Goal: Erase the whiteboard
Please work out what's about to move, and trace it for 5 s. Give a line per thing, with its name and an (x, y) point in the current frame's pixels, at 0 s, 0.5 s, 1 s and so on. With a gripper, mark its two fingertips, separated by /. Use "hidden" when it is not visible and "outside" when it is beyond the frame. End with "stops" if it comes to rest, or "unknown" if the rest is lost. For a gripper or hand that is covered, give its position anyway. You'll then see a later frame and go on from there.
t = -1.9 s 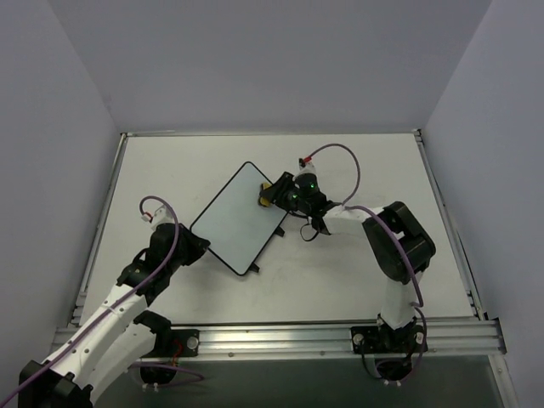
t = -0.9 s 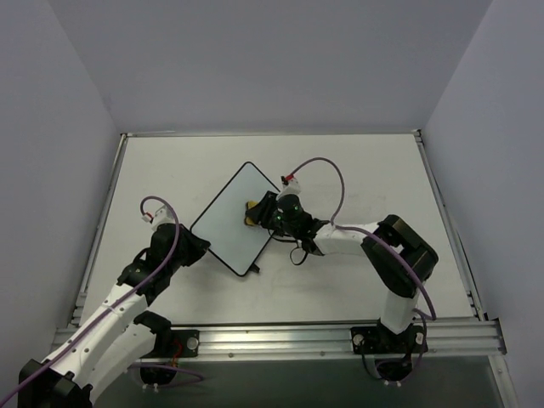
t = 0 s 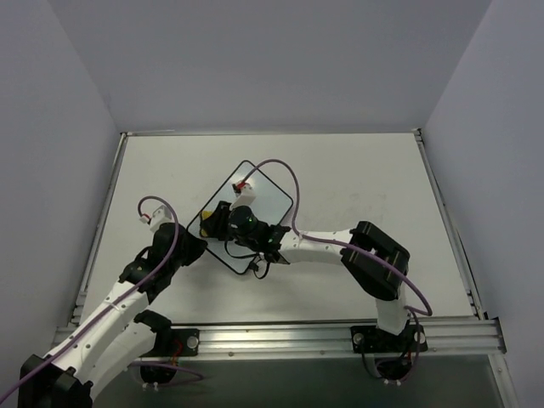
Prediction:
yellow and black eraser: (206, 224) (248, 212) (260, 211) (264, 224) (299, 216) (337, 241) (337, 248) (331, 243) (320, 228) (311, 220) (295, 209)
robot's left gripper: (203, 247)/(205, 245) (205, 247)/(207, 245) (195, 261)/(208, 254) (185, 265)/(203, 255) (169, 245)/(190, 232) (165, 225)/(188, 212) (163, 216)/(186, 203) (194, 205)/(212, 195) (198, 181)/(214, 172) (225, 174)/(239, 171) (246, 178)/(247, 178)
robot's right gripper: (203, 224)/(208, 225) (253, 209)/(257, 210) (257, 212)/(262, 214) (259, 222)/(264, 223) (292, 217)/(297, 219) (337, 233)/(342, 236) (337, 241)/(342, 244) (330, 237)/(335, 239) (320, 220)/(325, 223) (309, 215)/(314, 217) (294, 207)/(300, 209)

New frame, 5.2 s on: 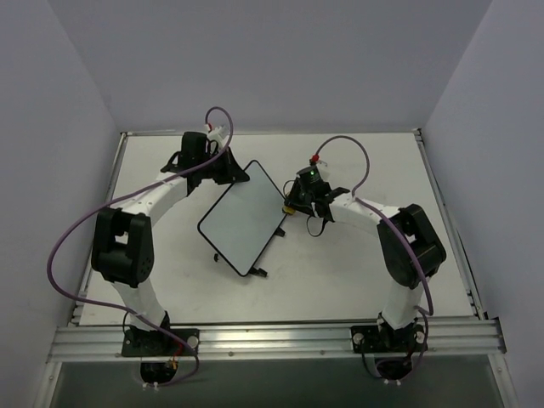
yellow and black eraser: (290, 205) (266, 181) (277, 195) (281, 194) (277, 185) (284, 196) (283, 197) (285, 197) (289, 199) (294, 204) (281, 210)
robot's left gripper: (248, 178)/(248, 178) (247, 178)/(247, 178) (245, 178)/(245, 178) (248, 177)/(249, 177) (248, 176)/(249, 176) (249, 176)/(250, 176) (253, 175)/(254, 175) (251, 177)/(253, 177) (236, 191)/(255, 191) (227, 199)/(250, 199) (213, 191)/(234, 188)
robot's right gripper: (286, 202)/(291, 204) (262, 181)/(266, 183) (273, 192)/(277, 195) (280, 194)/(284, 196) (268, 177)/(273, 180) (287, 204)/(291, 207) (279, 203)/(283, 205) (282, 195)/(287, 197) (286, 197)/(292, 199) (292, 202)/(298, 204) (289, 209)/(294, 210)

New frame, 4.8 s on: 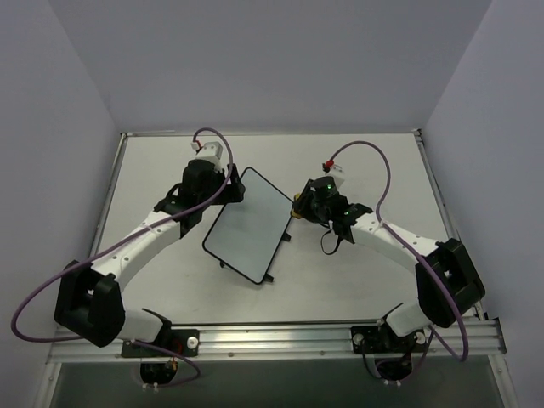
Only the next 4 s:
yellow and black eraser: (298, 206) (256, 218) (229, 225) (233, 226) (240, 223) (231, 230) (261, 220) (325, 233) (336, 247)
robot's left gripper: (220, 188)/(244, 187) (206, 211)/(222, 207) (214, 219)/(214, 219) (213, 219)/(213, 219) (215, 221)/(215, 221) (217, 220)/(217, 220) (208, 210)/(213, 210) (190, 205)/(199, 202) (186, 213)/(195, 209)
robot's right gripper: (295, 204)/(300, 206) (253, 217)/(259, 218) (225, 225)/(231, 225) (229, 224)/(235, 224) (240, 218)/(246, 219) (223, 230)/(229, 231) (252, 221)/(257, 222) (328, 224)/(333, 227) (335, 237)/(345, 243)

